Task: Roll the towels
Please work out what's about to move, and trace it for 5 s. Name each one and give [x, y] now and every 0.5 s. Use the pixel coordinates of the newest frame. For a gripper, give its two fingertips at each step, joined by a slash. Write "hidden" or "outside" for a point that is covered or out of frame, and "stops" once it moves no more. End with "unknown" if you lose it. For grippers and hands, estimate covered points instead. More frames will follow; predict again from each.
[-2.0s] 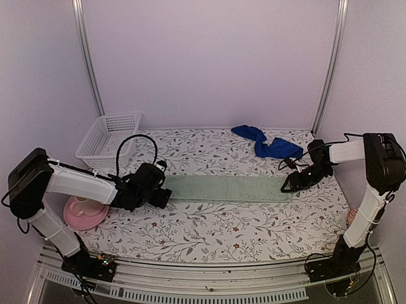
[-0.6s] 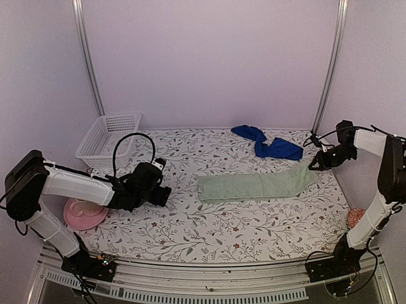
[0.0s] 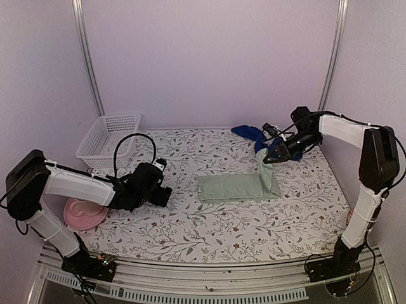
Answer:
light green towel: [244, 185] [234, 184] [232, 185] stops
robot's left gripper: [146, 181]/[168, 192] [148, 182]/[169, 193] [148, 183]/[170, 194] [149, 184]/[170, 196] [149, 185]/[171, 196] [150, 185]/[171, 196] [150, 185]/[171, 197] [151, 185]/[172, 197] [165, 185]/[185, 200] [195, 179]/[215, 185] [196, 196]/[211, 194]
robot's right gripper: [264, 162]/[265, 162] [236, 162]/[236, 162] [224, 171]/[224, 171] [224, 173]/[225, 173] [226, 175]/[226, 175] [219, 177]/[221, 176] [221, 191]/[223, 188] [208, 168]/[209, 166] [214, 181]/[216, 179] [245, 172]/[252, 167] [254, 169]/[264, 163]

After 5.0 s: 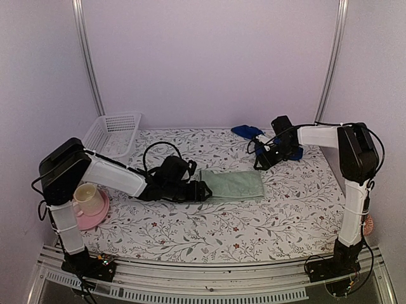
robot's left gripper: [196, 195]/[211, 194] [202, 195]/[210, 193] [204, 198]/[205, 198] [198, 201]/[205, 199] [200, 196]/[210, 192] [200, 195]/[210, 191] [201, 195]/[207, 193] [204, 196]/[204, 196] [202, 197]/[202, 197] [195, 201]/[206, 197] [205, 162]/[211, 161]

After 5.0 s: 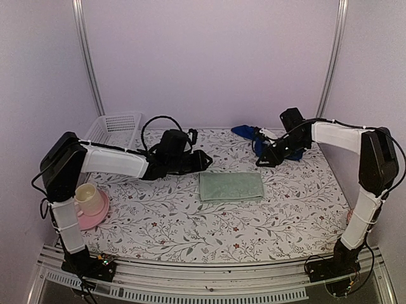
light green towel: [231, 187] [231, 187] [231, 187] [231, 187] [231, 187] [231, 186] [230, 185] [229, 185] [226, 184] [222, 182] [219, 181]
robot's left gripper: [206, 162]/[211, 161] [205, 177]/[206, 177] [203, 179]/[205, 179] [191, 167]/[206, 165] [210, 182]/[216, 182] [207, 193]/[213, 192] [205, 190]/[215, 189] [204, 188]/[215, 187] [204, 188]/[215, 187] [194, 180]/[209, 179] [186, 161]/[205, 160]
robot's right gripper: [257, 165]/[261, 160] [254, 184]/[256, 183] [254, 196]/[257, 195] [255, 189]/[258, 186] [255, 170]/[257, 169] [257, 182]/[259, 181] [257, 175]/[259, 174] [255, 195]/[255, 195] [256, 199]/[258, 198] [256, 179]/[261, 174] [258, 181]/[265, 174]

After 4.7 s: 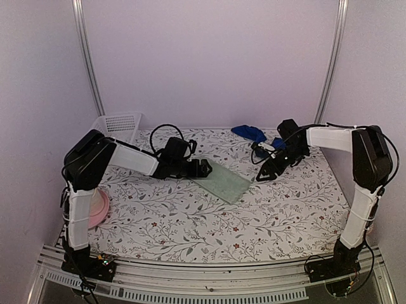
light green towel: [219, 181] [218, 181] [216, 182] [220, 182] [227, 182] [230, 182] [230, 182] [230, 182] [230, 182] [229, 184] [229, 186]
robot's left gripper: [192, 170]/[210, 169] [190, 153]/[209, 151] [207, 165]/[226, 164] [215, 165]/[233, 164] [233, 169]/[249, 175] [224, 149]/[238, 164] [224, 186]/[228, 211] [218, 197]/[219, 215] [220, 200]/[220, 208] [220, 207]/[220, 207] [217, 207]/[217, 207]
robot's right gripper: [257, 180]/[263, 174] [259, 180]/[265, 173] [261, 178]/[272, 169] [267, 170]/[280, 161] [269, 167]/[282, 157] [264, 181]/[271, 162] [253, 199]/[254, 174] [254, 193]/[257, 168] [257, 190]/[261, 164] [257, 213]/[254, 184] [249, 220]/[244, 195]

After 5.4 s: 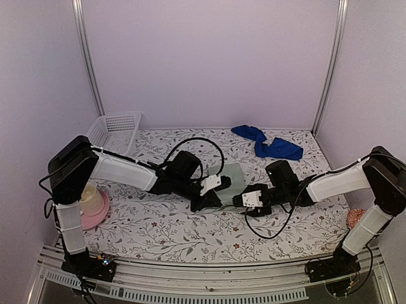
robot's left gripper: [220, 205]/[220, 205] [218, 205]/[218, 210] [216, 206]/[217, 218] [216, 206]/[217, 214] [216, 210]/[217, 214] [216, 204]/[218, 212] [220, 189]/[225, 203] [222, 191]/[228, 205] stops
robot's right gripper: [241, 214]/[239, 197] [241, 210]/[241, 208] [242, 207]/[242, 206] [244, 212]/[244, 210] [245, 210]/[245, 209] [246, 209]/[246, 208] [247, 208]/[247, 206] [247, 208]/[247, 207] [247, 208]/[247, 206] [248, 207]/[249, 204] [252, 195]/[252, 192]

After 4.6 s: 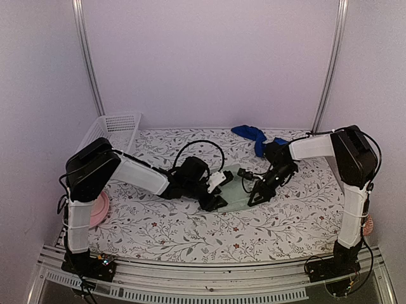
robot's left gripper: [220, 193]/[226, 205] [220, 193]/[226, 205] [220, 193]/[226, 205] [220, 192]/[227, 206] [217, 181]/[225, 203] [222, 199]/[223, 218] [223, 204]/[223, 217] [223, 211]/[223, 211] [222, 212]/[222, 213] [219, 211]/[219, 212] [219, 212]/[219, 212]
robot's right gripper: [249, 205]/[250, 202] [251, 195]/[251, 193] [247, 202]/[247, 201] [247, 201]/[248, 200] [247, 201]/[248, 201] [247, 201]/[248, 201] [247, 202]/[248, 201] [247, 202]/[248, 201] [256, 198]/[255, 185] [251, 220]/[245, 197] [245, 212]/[242, 197]

